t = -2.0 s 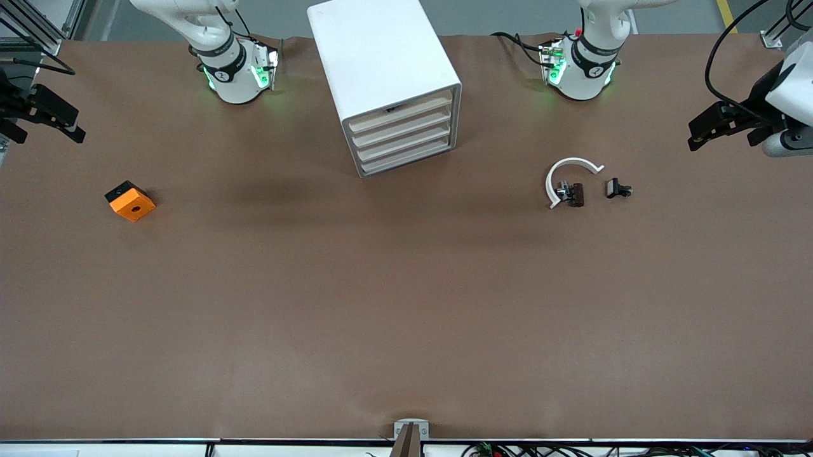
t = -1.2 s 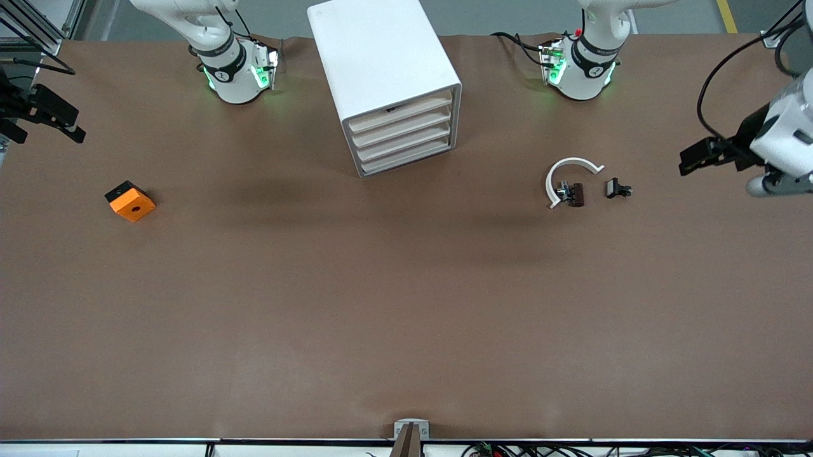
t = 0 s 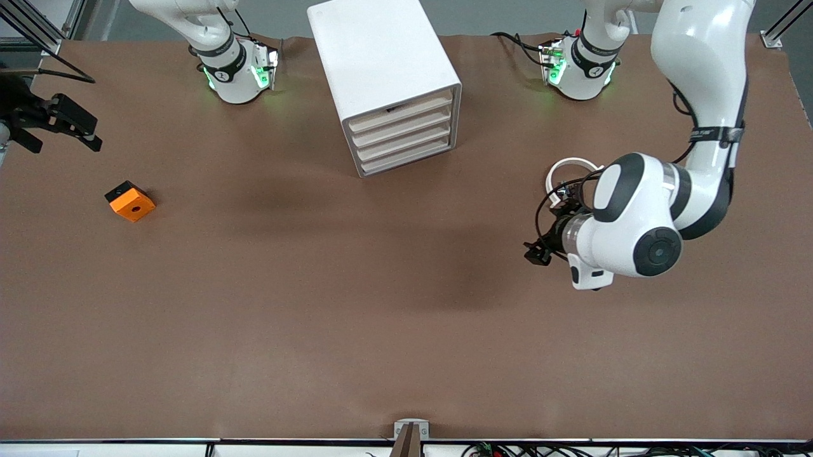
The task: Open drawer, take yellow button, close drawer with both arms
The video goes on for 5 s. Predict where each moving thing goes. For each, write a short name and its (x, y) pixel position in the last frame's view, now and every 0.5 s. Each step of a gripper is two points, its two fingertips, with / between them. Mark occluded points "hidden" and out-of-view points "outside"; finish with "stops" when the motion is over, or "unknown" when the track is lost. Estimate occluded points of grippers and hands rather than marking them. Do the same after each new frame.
white drawer: (386, 69) (386, 69) (386, 69) (386, 69) (386, 69) (386, 69) (386, 69) (388, 75) (391, 82) (397, 95) (402, 108)
robot's left gripper: (529, 244)/(553, 213) (497, 240)/(508, 203) (475, 219)/(470, 185) (443, 171)/(441, 140) (426, 156)/(425, 131) (416, 144)/(416, 124) (412, 125)/(412, 107) (411, 114)/(410, 105) (411, 113)/(411, 109) (423, 134)/(423, 130) (428, 149)/(427, 145)
robot's right gripper: (42, 148)/(98, 147) (73, 153)/(127, 156) (144, 148)/(191, 159) (203, 140)/(248, 157) (227, 150)/(269, 166) (232, 152)/(273, 167) (231, 153)/(273, 169) (231, 154)/(273, 169) (235, 152)/(276, 169) (270, 144)/(307, 167) (318, 129)/(353, 155)

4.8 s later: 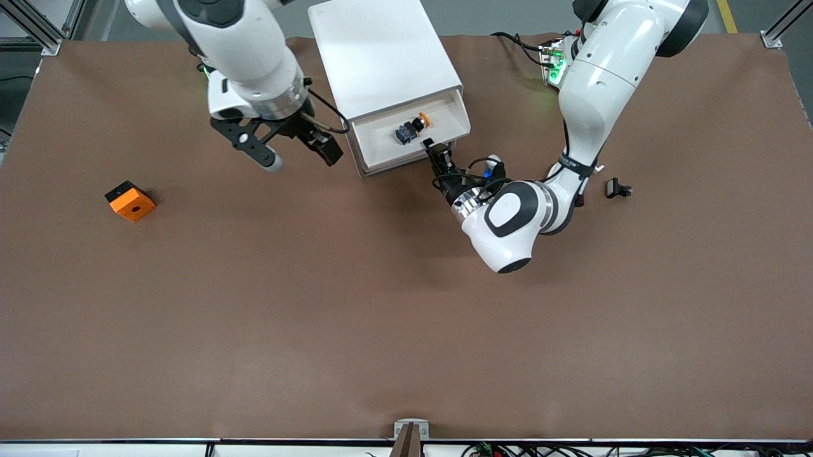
yellow button with black body: (412, 128) (414, 135) (417, 141) (418, 142) (418, 142) (418, 142) (418, 142) (420, 143) (375, 146) (313, 150) (247, 158)
robot's left gripper: (426, 144)/(426, 140) (428, 152)/(428, 148) (434, 167)/(433, 158) (444, 186)/(442, 168) (472, 212)/(468, 184) (508, 226)/(513, 190) (523, 227)/(541, 191) (511, 213)/(541, 185) (492, 201)/(524, 180) (462, 191)/(495, 176) (442, 171)/(476, 160)
robot's right gripper: (295, 136)/(330, 161) (337, 127)/(372, 152) (362, 130)/(396, 153) (381, 136)/(415, 156) (388, 140)/(420, 161) (395, 136)/(427, 156) (404, 142)/(421, 152) (403, 145)/(419, 155) (384, 146)/(401, 158) (328, 149)/(349, 157) (233, 164)/(257, 166)

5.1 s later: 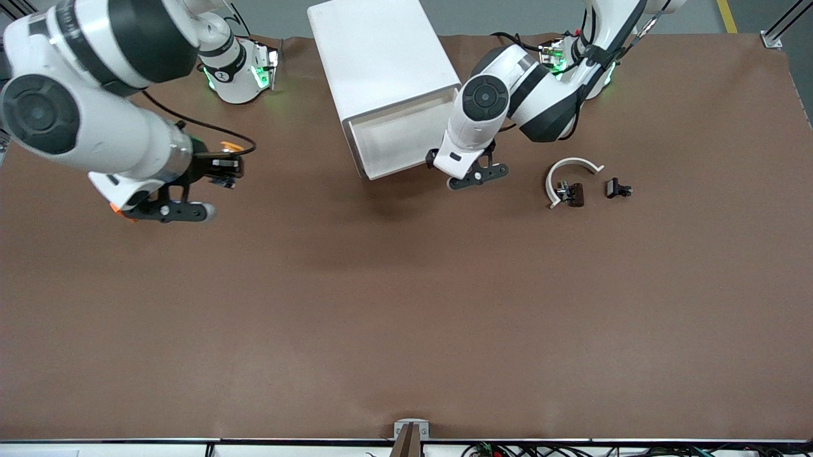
white drawer: (404, 116) (396, 95) (391, 81) (391, 81) (387, 72) stops
yellow button with black body: (226, 164) (163, 198) (121, 229) (126, 240) (142, 240) (150, 238) (158, 236) (165, 235) (169, 236) (174, 237) (177, 237)
robot's left gripper: (439, 166)/(473, 156) (426, 139)/(461, 133) (423, 131)/(458, 126) (421, 136)/(456, 131) (478, 203)/(511, 187) (553, 244)/(584, 222) (626, 249)/(661, 230) (698, 215)/(746, 204) (706, 182)/(758, 176) (705, 160)/(759, 155) (680, 143)/(734, 141)
robot's right gripper: (216, 170)/(240, 171) (138, 202)/(161, 199) (108, 235)/(131, 231) (115, 248)/(135, 244) (131, 247)/(150, 243) (145, 242)/(163, 239) (149, 240)/(167, 238) (155, 241)/(172, 238) (160, 242)/(177, 240) (155, 243)/(182, 239) (128, 231)/(165, 228)

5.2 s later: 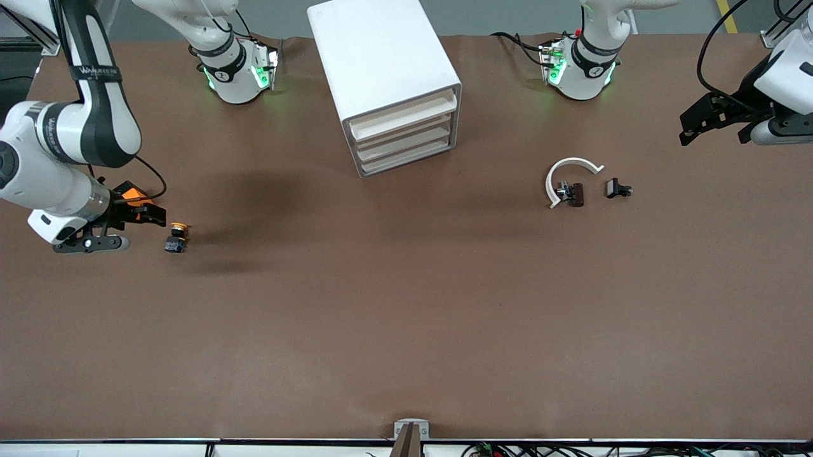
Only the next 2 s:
robot's right gripper: (123, 226)/(161, 223) (108, 208)/(151, 205) (66, 175)/(118, 174) (24, 160)/(83, 161) (8, 162)/(65, 164)

